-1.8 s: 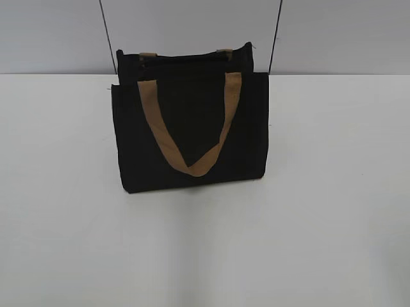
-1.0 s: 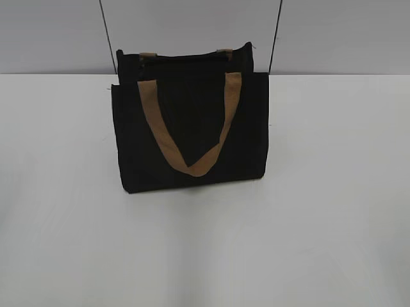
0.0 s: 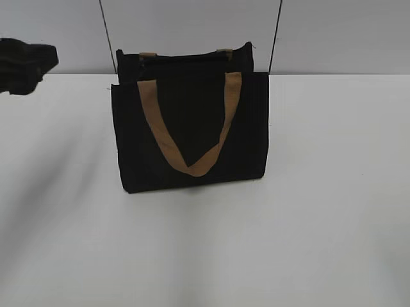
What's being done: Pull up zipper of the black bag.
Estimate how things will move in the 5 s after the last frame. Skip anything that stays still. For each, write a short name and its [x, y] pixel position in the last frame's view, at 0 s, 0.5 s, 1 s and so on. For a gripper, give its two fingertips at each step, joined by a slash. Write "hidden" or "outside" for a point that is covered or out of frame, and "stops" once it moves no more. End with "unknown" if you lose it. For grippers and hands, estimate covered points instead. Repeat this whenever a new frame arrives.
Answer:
silver zipper pull: hidden hidden hidden hidden hidden hidden hidden hidden hidden [97, 58] [113, 65]
robot's left gripper: [19, 53]/[51, 55] [61, 101]/[89, 106] [93, 115]/[114, 125] [103, 119]/[121, 127] [115, 125]/[131, 135] [121, 132]/[135, 141] [121, 127]/[135, 134] [129, 125]/[139, 131] [133, 129]/[135, 131] [109, 97]/[110, 98] [80, 32]/[82, 33]

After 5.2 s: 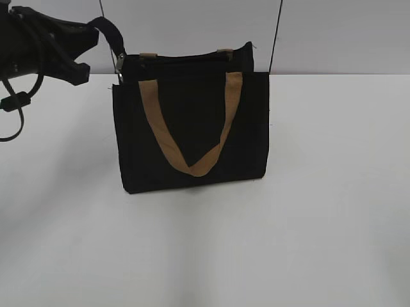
silver zipper pull: [120, 68] [120, 65] [121, 62] [121, 62] [120, 61] [120, 59] [120, 59] [119, 59] [115, 59] [119, 55] [127, 48]
robot's left gripper: [92, 34]/[93, 35] [89, 23]/[91, 24] [85, 17]/[87, 18] [87, 18]/[89, 19] [87, 18]/[89, 19] [85, 16]/[87, 17] [85, 16]/[87, 17] [85, 18]/[87, 18] [79, 41]/[81, 42] [69, 69]/[70, 70] [67, 72]/[68, 73]
robot's right gripper: outside outside [334, 183]/[355, 156] [223, 92]/[241, 70] [126, 79]/[142, 61] [111, 86]/[128, 70] [114, 84]/[129, 73] [116, 70]/[122, 68] [121, 70]/[121, 70] [116, 70]/[116, 70] [138, 48]/[138, 48]

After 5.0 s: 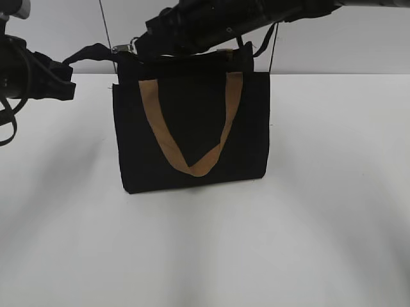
silver zipper pull: [127, 48] [171, 53] [210, 57] [231, 58] [230, 63] stops
robot's left gripper: [66, 73]/[68, 73] [61, 82]/[63, 82] [54, 92]/[55, 92] [53, 92]/[55, 93] [41, 104]/[57, 107] [22, 127]/[53, 128] outside/[16, 128] outside outside stops
robot's right gripper: [143, 48]/[143, 48] [187, 54]/[187, 54] [231, 48]/[231, 48] [245, 57]/[245, 57] [239, 46]/[254, 41] [234, 58]/[256, 56] [260, 35]/[285, 34] [286, 30]/[313, 29] [362, 145]/[387, 129] outside outside

